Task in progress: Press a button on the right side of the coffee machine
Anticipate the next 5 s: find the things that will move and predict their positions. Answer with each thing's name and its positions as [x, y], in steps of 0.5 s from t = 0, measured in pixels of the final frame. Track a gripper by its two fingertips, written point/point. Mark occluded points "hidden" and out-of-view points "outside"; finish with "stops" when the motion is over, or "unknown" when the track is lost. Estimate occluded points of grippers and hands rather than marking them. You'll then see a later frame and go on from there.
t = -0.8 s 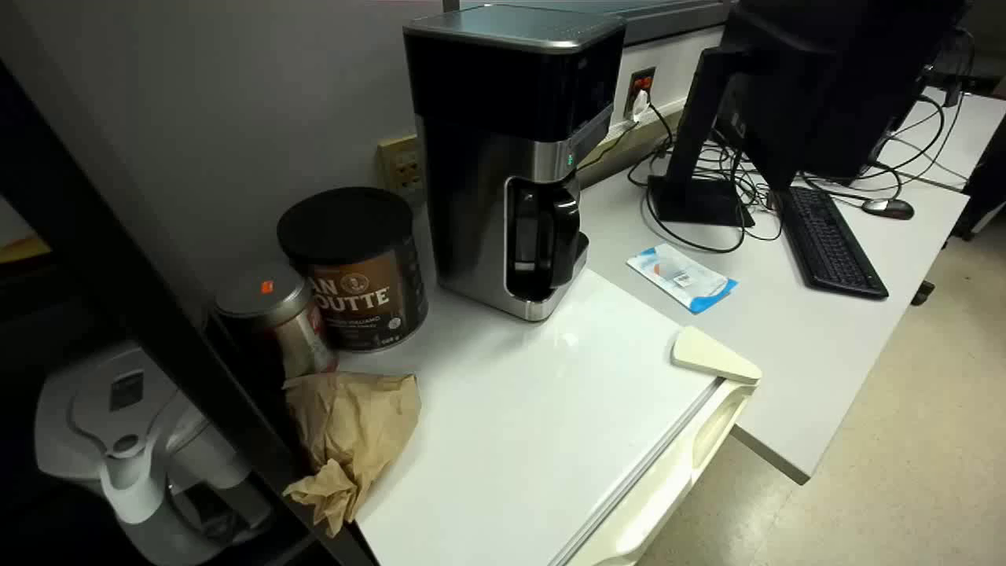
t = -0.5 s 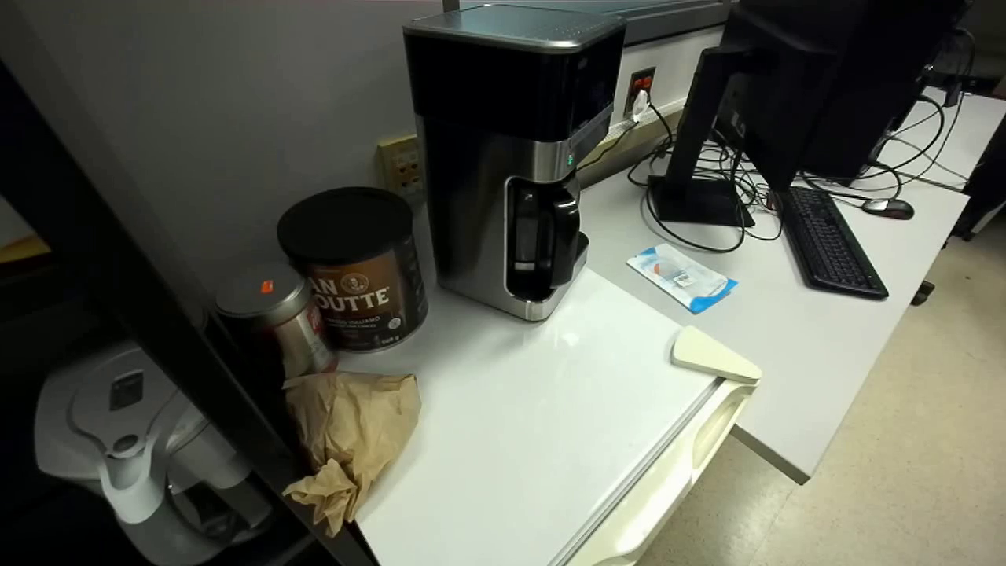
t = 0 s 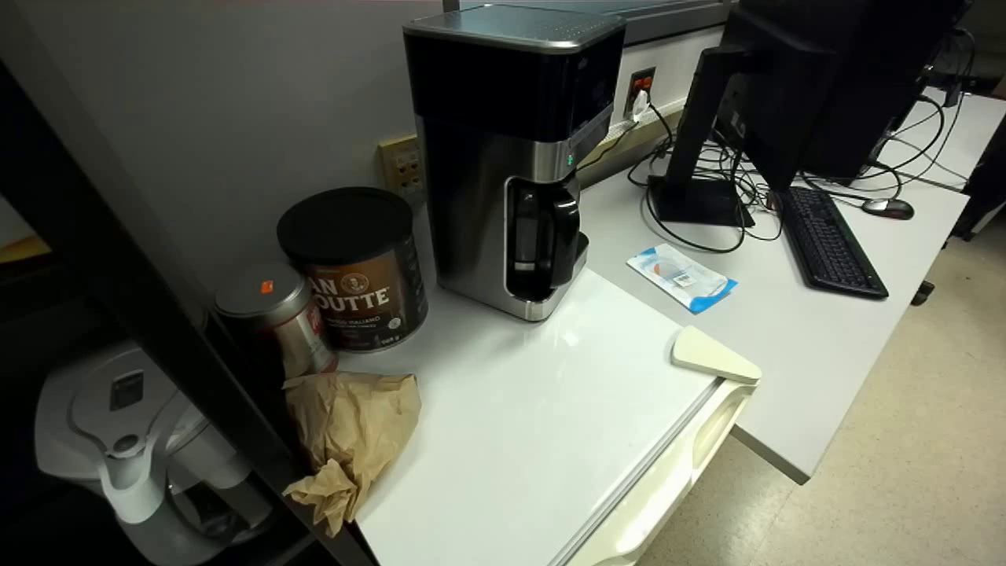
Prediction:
gripper: outside outside [959, 60]/[956, 127] [847, 48]/[851, 120] [758, 86]/[760, 116] [690, 114]/[690, 115] [637, 113]/[637, 114] [611, 115]/[611, 116] [606, 119]/[605, 119] [606, 119]/[606, 120] [606, 128]/[606, 129]

